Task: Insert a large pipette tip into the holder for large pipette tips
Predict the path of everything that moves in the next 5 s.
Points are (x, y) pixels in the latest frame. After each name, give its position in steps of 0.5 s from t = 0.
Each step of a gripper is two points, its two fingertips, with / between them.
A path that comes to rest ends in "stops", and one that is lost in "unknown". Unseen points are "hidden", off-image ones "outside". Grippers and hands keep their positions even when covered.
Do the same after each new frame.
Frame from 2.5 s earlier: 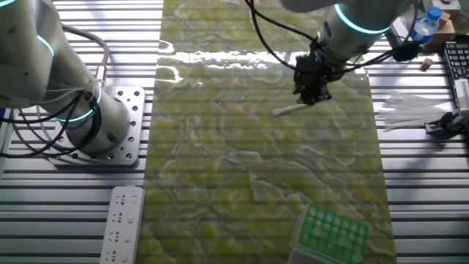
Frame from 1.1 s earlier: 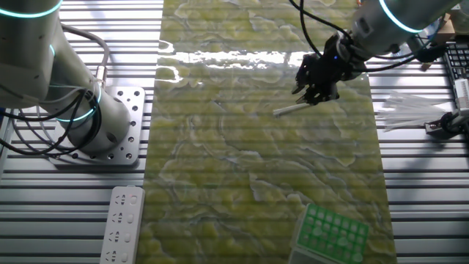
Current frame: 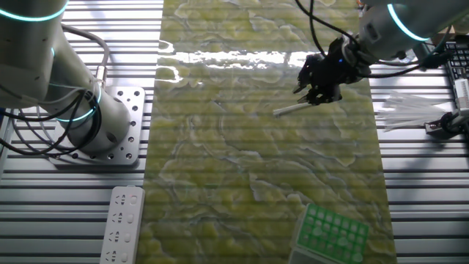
gripper: (296, 93)/(299, 100) (289, 96)/(292, 103) (281, 101)/(284, 108) (276, 103)/(280, 113) (273, 104)/(278, 115) (273, 108)/(275, 114) (273, 108)/(275, 115) (272, 109)/(275, 115) (272, 109)/(275, 116) (273, 111)/(274, 114) (277, 112)/(278, 115)

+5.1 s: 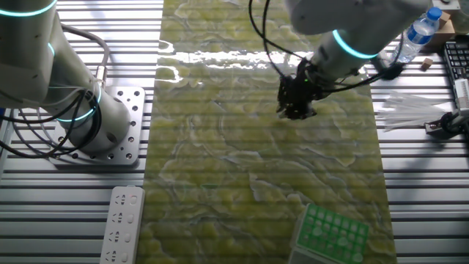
large translucent pipette tip: (301, 106) (308, 106) (316, 111) (314, 121) (314, 122) (314, 122) (314, 121) (315, 121) (316, 121) (318, 122) (323, 118)
gripper: (279, 112)/(280, 115) (292, 116)/(294, 119) (303, 127)/(306, 130) (302, 140)/(306, 142) (304, 140)/(307, 142) (303, 140)/(307, 142) (304, 140)/(308, 142) (304, 140)/(308, 142) (305, 140)/(309, 141) (307, 138)/(310, 140) (312, 133)/(316, 135)

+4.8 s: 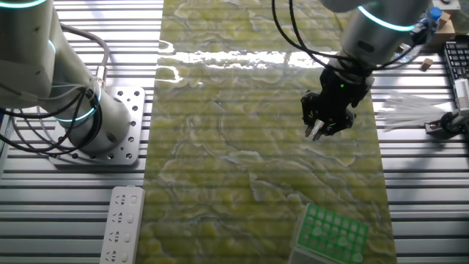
large translucent pipette tip: (320, 121) (327, 114) (330, 104) (329, 98) (329, 98) (328, 98) (328, 95) (326, 98) stops
gripper: (309, 136)/(313, 138) (316, 128)/(319, 130) (320, 115)/(323, 117) (323, 108)/(325, 110) (322, 106)/(326, 110) (322, 105)/(327, 109) (321, 100)/(327, 105) (320, 97)/(325, 102) (317, 93)/(326, 102) stops

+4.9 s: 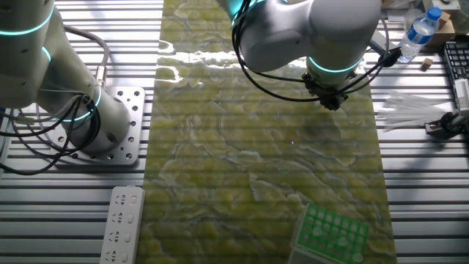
large translucent pipette tip: (325, 101) hidden hidden hidden hidden (333, 100) (336, 104) (334, 109) (338, 109) stops
gripper: (315, 95)/(325, 104) (312, 98)/(322, 107) (312, 100)/(319, 107) (313, 102)/(318, 106) (315, 102)/(318, 104) (325, 105)/(328, 107) (328, 112)/(332, 114) (323, 123)/(327, 125) (328, 123)/(332, 125) stops

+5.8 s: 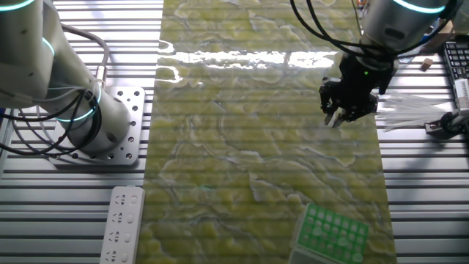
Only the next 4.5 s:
large translucent pipette tip: (340, 110) (343, 131) (339, 148) (334, 158) (334, 160) (334, 159) (335, 160) (337, 176) (341, 198) (344, 200)
gripper: (329, 123)/(333, 124) (330, 141)/(335, 143) (327, 159)/(332, 161) (322, 170)/(326, 171) (323, 169)/(328, 171) (323, 168)/(328, 171) (323, 169)/(328, 171) (327, 186)/(332, 187) (332, 202)/(337, 204) (329, 215)/(334, 217)

